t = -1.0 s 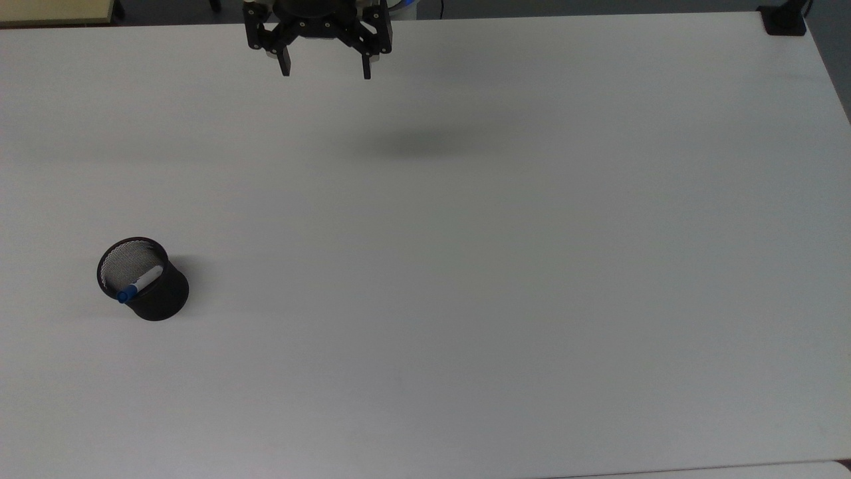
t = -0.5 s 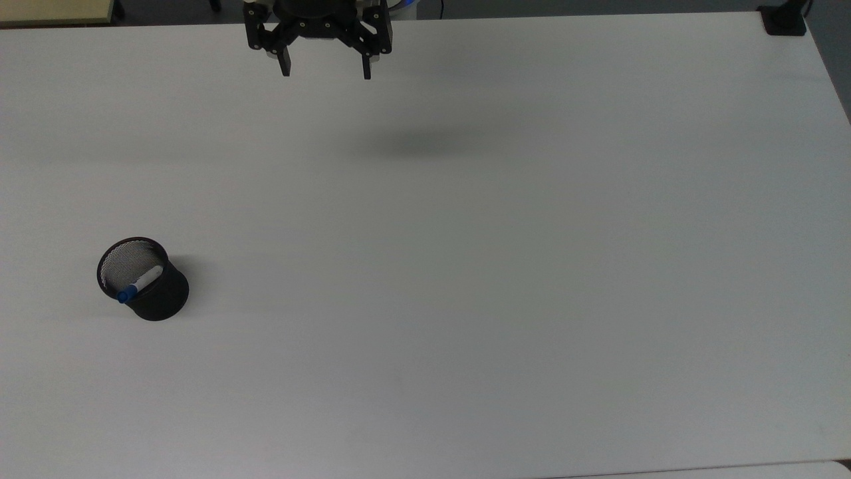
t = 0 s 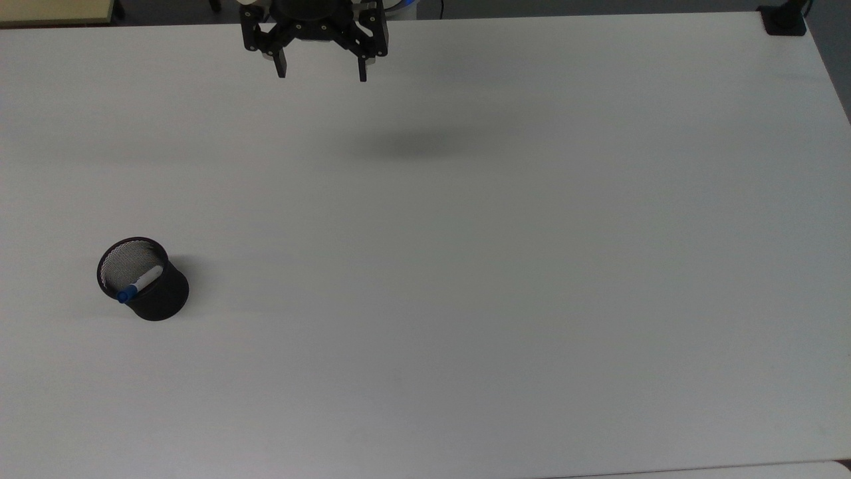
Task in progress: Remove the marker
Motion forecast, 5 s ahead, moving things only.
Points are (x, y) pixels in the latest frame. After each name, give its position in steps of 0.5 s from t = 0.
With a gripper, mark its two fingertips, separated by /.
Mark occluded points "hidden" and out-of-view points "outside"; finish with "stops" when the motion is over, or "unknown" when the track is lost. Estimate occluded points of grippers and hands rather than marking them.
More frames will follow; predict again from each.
white marker with blue cap: (141, 283) (141, 283) (141, 283) (141, 283) (138, 282) (130, 282) (102, 267) (143, 245) (239, 246) (276, 255) (326, 273)
gripper: (286, 72)/(360, 76) (224, 105)/(298, 115) (126, 200)/(193, 220) (100, 262)/(165, 281) (105, 291)/(145, 304) (110, 296)/(122, 300) (48, 279)/(63, 283) (130, 261)/(144, 264) (240, 275)/(253, 276) (274, 289)/(287, 289) (278, 289)/(329, 289)

